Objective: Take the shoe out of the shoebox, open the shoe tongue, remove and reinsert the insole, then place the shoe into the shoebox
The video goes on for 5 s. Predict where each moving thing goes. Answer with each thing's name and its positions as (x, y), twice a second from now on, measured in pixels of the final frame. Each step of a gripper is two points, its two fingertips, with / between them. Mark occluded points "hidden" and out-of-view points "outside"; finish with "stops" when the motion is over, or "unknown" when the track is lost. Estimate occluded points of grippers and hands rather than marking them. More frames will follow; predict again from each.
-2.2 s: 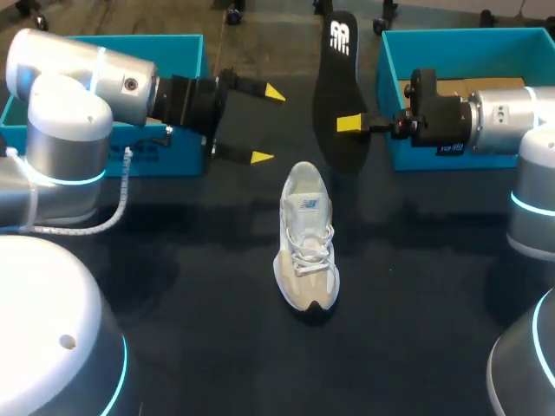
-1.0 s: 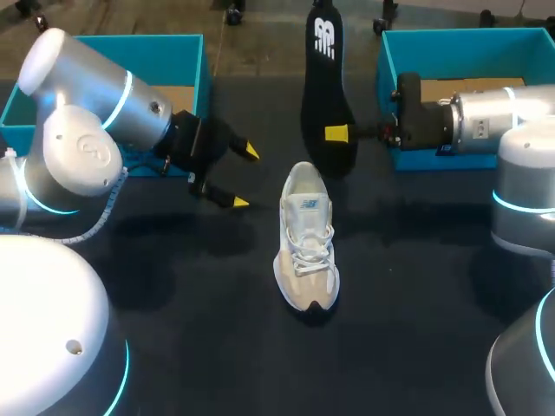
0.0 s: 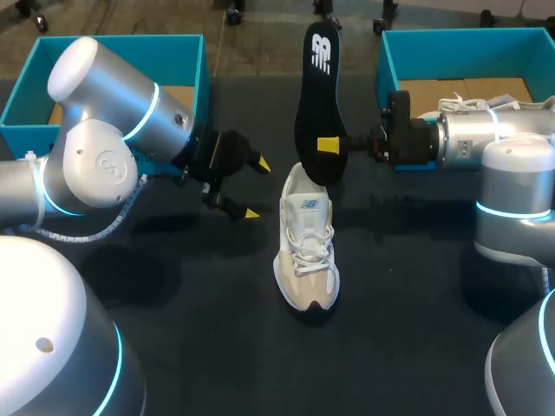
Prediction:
black insole: (321, 107) (319, 107) (316, 108) (308, 115) (304, 126) (302, 138) (303, 151) (303, 163) (304, 163) (304, 163) (303, 172)
robot's right gripper: (318, 145)/(318, 144) (317, 145)/(317, 144) (309, 147)/(309, 146) (304, 149)/(305, 149) (299, 165)/(300, 165) (298, 173)/(299, 172) (297, 188)/(297, 187) (298, 203)/(299, 202) (296, 191)/(297, 186) (296, 181)/(297, 177) (299, 187)/(299, 187)

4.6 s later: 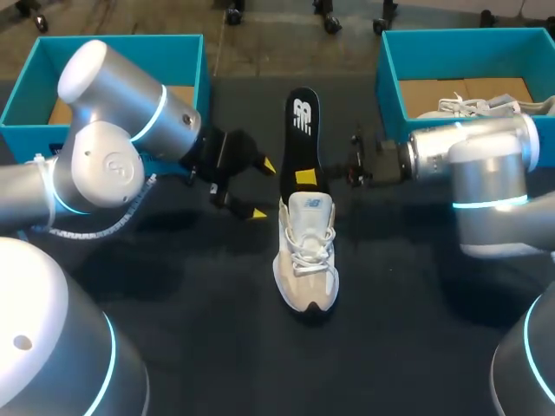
black insole: (304, 163) (303, 175) (303, 183) (303, 188) (303, 194) (301, 201) (299, 200) (300, 211) (299, 214) (297, 212) (295, 207)
robot's left gripper: (270, 176)/(263, 214) (270, 179)/(263, 217) (270, 181)/(263, 218) (270, 180)/(262, 218) (268, 180)/(261, 218) (270, 181)/(262, 219) (266, 178)/(260, 216) (261, 180)/(255, 218) stops
robot's right gripper: (296, 179)/(297, 177) (298, 190)/(299, 189) (295, 204)/(296, 203) (295, 190)/(297, 185) (297, 192)/(297, 191) (294, 202)/(294, 201) (294, 186)/(294, 183) (296, 196)/(296, 195) (295, 207)/(295, 206) (295, 194)/(295, 190) (294, 183)/(294, 183)

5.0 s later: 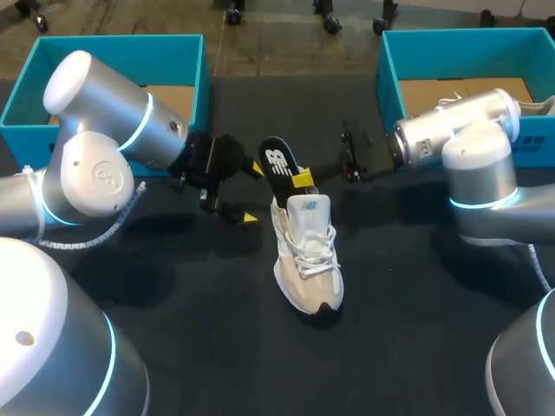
black insole: (295, 207) (293, 194) (293, 191) (295, 191) (295, 191) (295, 191) (295, 191) (295, 192) (295, 187) (294, 178) (294, 176)
robot's right gripper: (294, 183)/(294, 183) (293, 169)/(293, 168) (293, 170)/(292, 165) (297, 175)/(298, 169) (302, 191)/(304, 187) (301, 199)/(304, 197) (297, 201)/(300, 199) (294, 207)/(297, 206) (292, 202)/(292, 202) (292, 195)/(293, 195) (293, 183)/(293, 183)

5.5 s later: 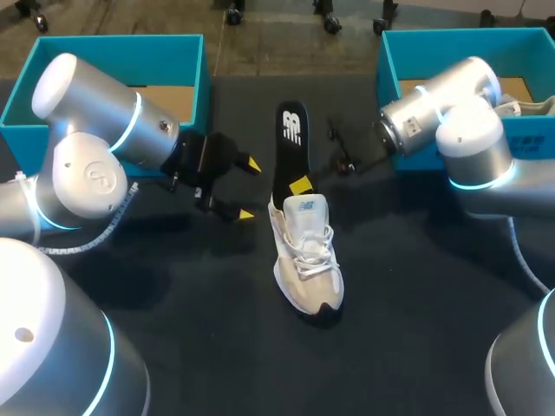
black insole: (294, 176) (297, 189) (297, 192) (297, 198) (299, 206) (299, 206) (300, 216) (302, 223) (303, 224) (304, 234) (304, 236)
robot's right gripper: (292, 191)/(292, 191) (295, 212)/(295, 211) (293, 203)/(293, 200) (294, 206)/(294, 206) (295, 215)/(295, 215) (295, 200)/(296, 198) (295, 208)/(295, 208) (296, 215)/(297, 215) (296, 202)/(297, 201) (299, 218)/(299, 218) (298, 213)/(299, 213)

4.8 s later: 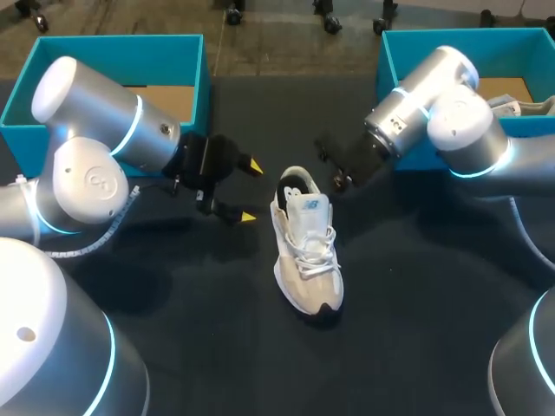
robot's left gripper: (258, 177)/(252, 217) (258, 176)/(252, 215) (258, 175)/(253, 215) (261, 175)/(255, 214) (260, 174)/(254, 214) (258, 174)/(253, 214) (258, 172)/(251, 212) (250, 157)/(240, 198) (235, 143)/(225, 185) stops
robot's right gripper: (299, 221)/(299, 221) (297, 204)/(298, 203) (295, 213)/(296, 213) (295, 211)/(297, 210) (292, 200)/(295, 199) (291, 182)/(295, 176) (300, 158)/(308, 150) (324, 160)/(327, 158) (328, 162)/(328, 162) (317, 157)/(317, 157) (324, 164)/(324, 164)

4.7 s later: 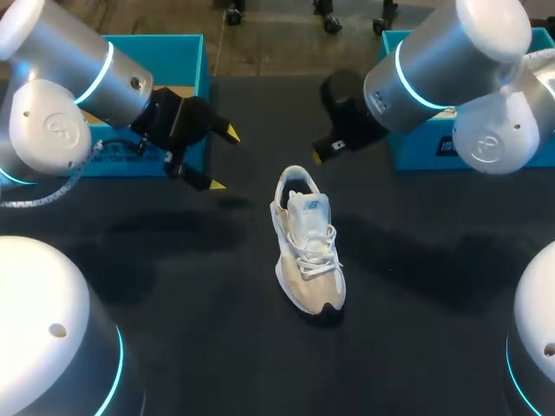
robot's right gripper: (317, 159)/(317, 159) (325, 170)/(325, 170) (307, 180)/(307, 180) (302, 200)/(302, 200) (302, 214)/(302, 214) (300, 207)/(300, 207) (296, 213)/(296, 213) (290, 203)/(290, 203) (292, 208)/(292, 208) (301, 210)/(301, 210) (299, 217)/(311, 216)

